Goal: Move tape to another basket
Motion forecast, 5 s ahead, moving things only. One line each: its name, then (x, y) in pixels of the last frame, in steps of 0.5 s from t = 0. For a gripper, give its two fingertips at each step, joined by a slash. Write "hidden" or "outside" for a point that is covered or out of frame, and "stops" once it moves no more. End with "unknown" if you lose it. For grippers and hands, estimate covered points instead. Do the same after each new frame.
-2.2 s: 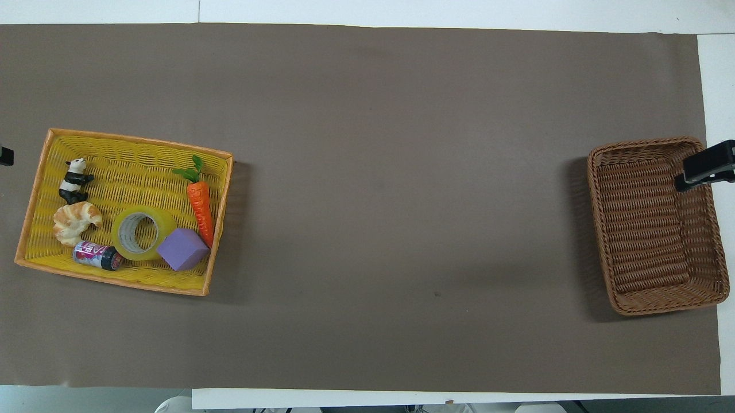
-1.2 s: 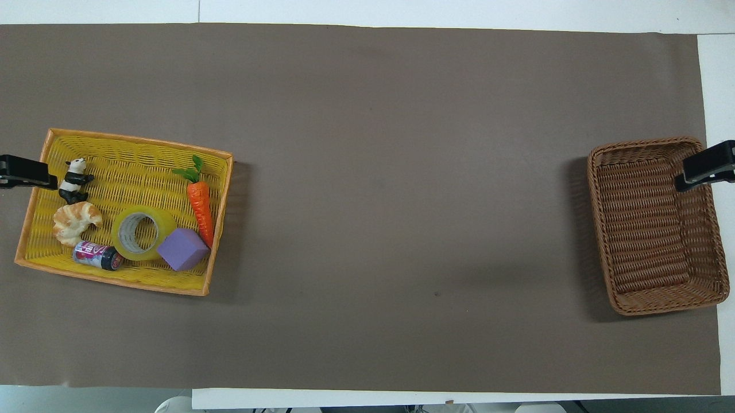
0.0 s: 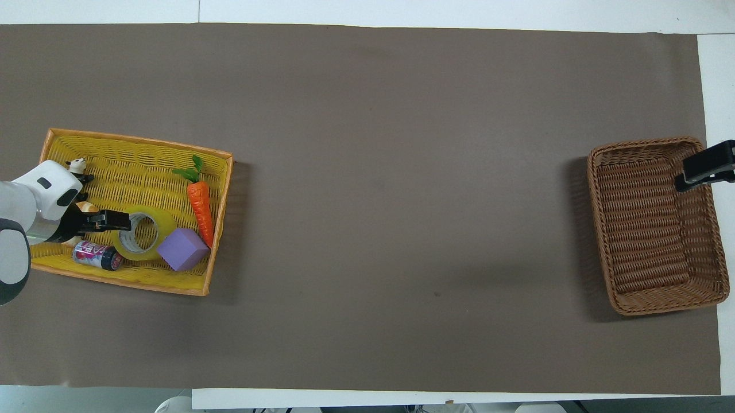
yellow tape roll: (144, 233) (144, 233) (144, 233) (144, 233) (144, 233) (141, 237) (189, 206) (250, 168) (314, 142) (323, 142) (326, 144)
robot's left gripper: (124, 224)/(81, 230) (128, 227)/(85, 227) (136, 229)/(96, 226) (134, 232)/(106, 228) (132, 234)/(118, 232) (130, 236)/(121, 234) (122, 205)/(112, 205) (236, 175)/(226, 177) (309, 150)/(299, 153) stops
robot's right gripper: outside/(680, 182) outside/(680, 182) outside/(680, 182) outside/(680, 182) outside/(680, 182) outside/(680, 182) outside/(680, 182) outside/(680, 182) outside/(682, 182) (618, 159)/(583, 157) (459, 160)/(433, 150)

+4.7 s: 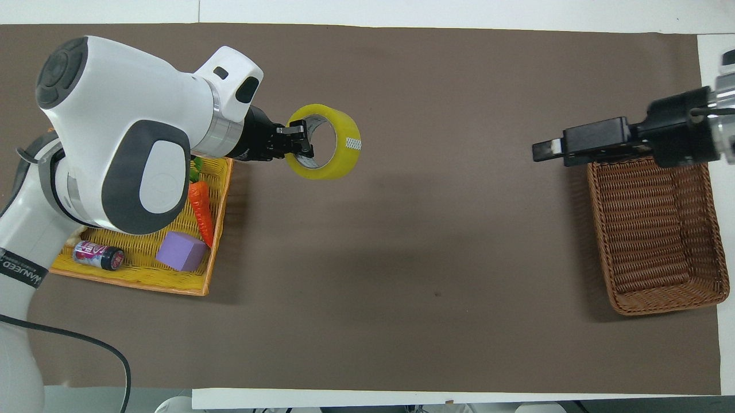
robot's left gripper: (308, 149)/(298, 152) (313, 153)/(302, 155) (313, 154)/(302, 157) (313, 154)/(302, 157) (312, 155)/(302, 158) (312, 157)/(302, 160) (310, 157)/(299, 160) (309, 157)/(299, 160) (311, 159)/(300, 162) (316, 146)/(280, 156) (214, 128)/(171, 150)
robot's right gripper: (561, 157)/(533, 152) (423, 159)/(396, 148) (386, 156)/(357, 144) (381, 148)/(353, 132) (365, 154)/(336, 139) (362, 154)/(335, 141) (355, 154)/(334, 144) (354, 154)/(336, 146) stops

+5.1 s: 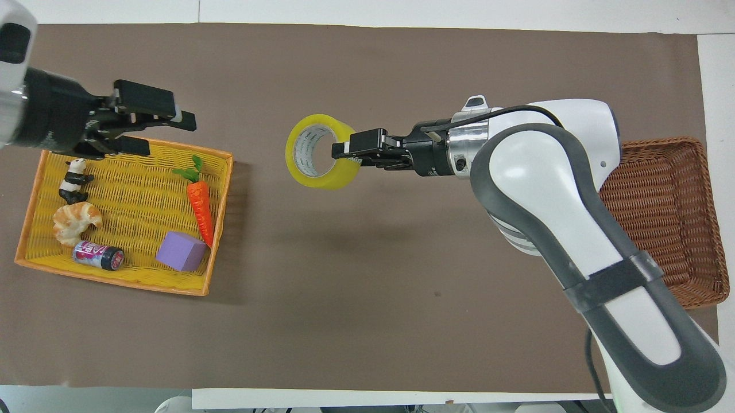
yellow tape roll: (323, 151) (446, 143) (599, 189) (649, 213) (642, 221) stops
robot's left gripper: (190, 122)/(148, 147) (73, 130)/(19, 149) (28, 149)/outside (3, 151)/outside outside outside outside (21, 171)/outside (35, 168)/outside stops
robot's right gripper: (355, 158)/(337, 151) (472, 149)/(463, 142) (657, 190)/(654, 189) (667, 215)/(665, 217) (664, 220)/(662, 222) (668, 221)/(664, 224) (698, 201)/(682, 211) (727, 171)/(678, 176) outside/(694, 183) outside/(683, 177) outside/(686, 176)

